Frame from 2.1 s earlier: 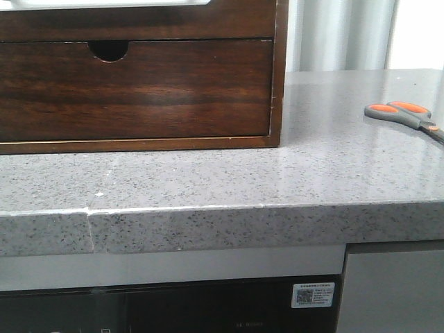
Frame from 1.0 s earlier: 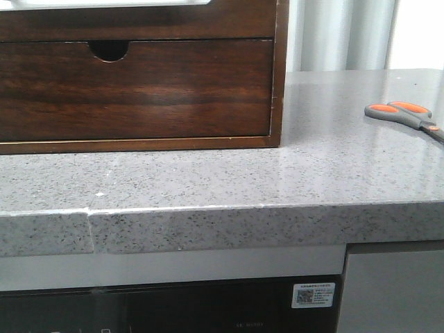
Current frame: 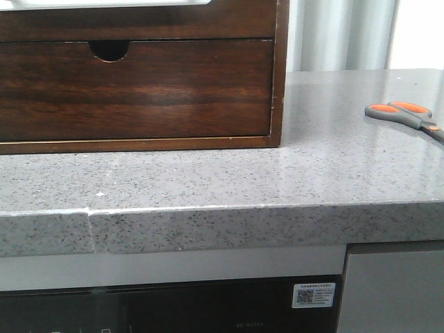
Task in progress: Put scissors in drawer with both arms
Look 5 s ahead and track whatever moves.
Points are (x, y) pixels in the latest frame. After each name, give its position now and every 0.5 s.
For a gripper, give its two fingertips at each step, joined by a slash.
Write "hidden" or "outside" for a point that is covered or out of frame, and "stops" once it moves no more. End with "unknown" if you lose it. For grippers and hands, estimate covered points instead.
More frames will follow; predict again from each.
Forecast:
wooden drawer with white handle: (132, 17) (132, 17) (132, 17) (132, 17) (132, 17) (132, 17) (132, 17) (132, 16) (133, 18) (134, 22) (137, 25)
left gripper: outside outside outside outside outside (42, 8)/(33, 18) (72, 8)/(67, 15) (70, 2)/(69, 8) (41, 1)/(41, 8) (15, 2)/(15, 10) outside

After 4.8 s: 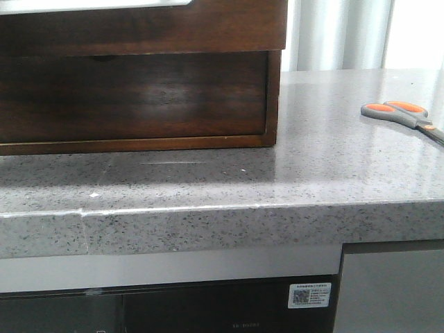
right gripper: outside outside outside outside outside outside (419, 102)/(443, 99) (410, 120)/(442, 115) (410, 127)/(440, 124) (416, 130)/(439, 125) (421, 130)/(440, 125)

